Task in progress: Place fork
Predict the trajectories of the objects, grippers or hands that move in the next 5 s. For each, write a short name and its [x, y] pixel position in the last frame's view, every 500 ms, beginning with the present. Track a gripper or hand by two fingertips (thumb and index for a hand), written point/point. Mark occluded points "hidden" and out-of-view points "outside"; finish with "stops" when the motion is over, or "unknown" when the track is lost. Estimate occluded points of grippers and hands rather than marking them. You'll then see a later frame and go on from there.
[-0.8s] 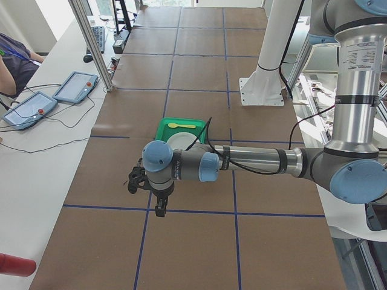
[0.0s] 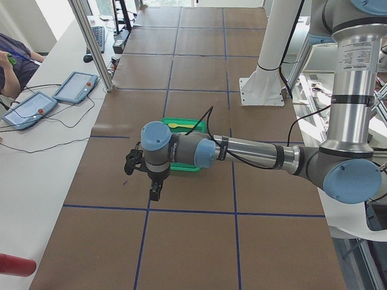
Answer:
black robot gripper: [154, 201]/[155, 198] [162, 176]/[162, 173] [170, 150]/[170, 148] [172, 148]/[173, 145] [174, 151]/[174, 149] [176, 155]/[176, 152] [176, 155]/[176, 153] [176, 155]/[176, 153] [176, 154]/[176, 152] [176, 150]/[176, 149] [176, 148]/[176, 146]
person's hand: [8, 55]/[11, 57] [22, 55]/[26, 57] [35, 56]/[41, 58] [38, 56]/[44, 58] stops

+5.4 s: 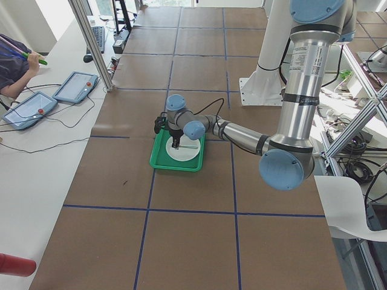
pale green plastic fork: [183, 146] [177, 156] [176, 161] [176, 163] [176, 163] [176, 163] [176, 163] hidden hidden hidden hidden
black robot gripper: [175, 149]/[175, 147] [169, 158]/[169, 156] [168, 164]/[169, 161] [163, 172]/[164, 169] [153, 182]/[154, 179] [143, 192]/[144, 188] [149, 209]/[150, 206] [162, 225]/[163, 222] [164, 226]/[165, 223] [166, 227]/[166, 224] [167, 228]/[167, 225]

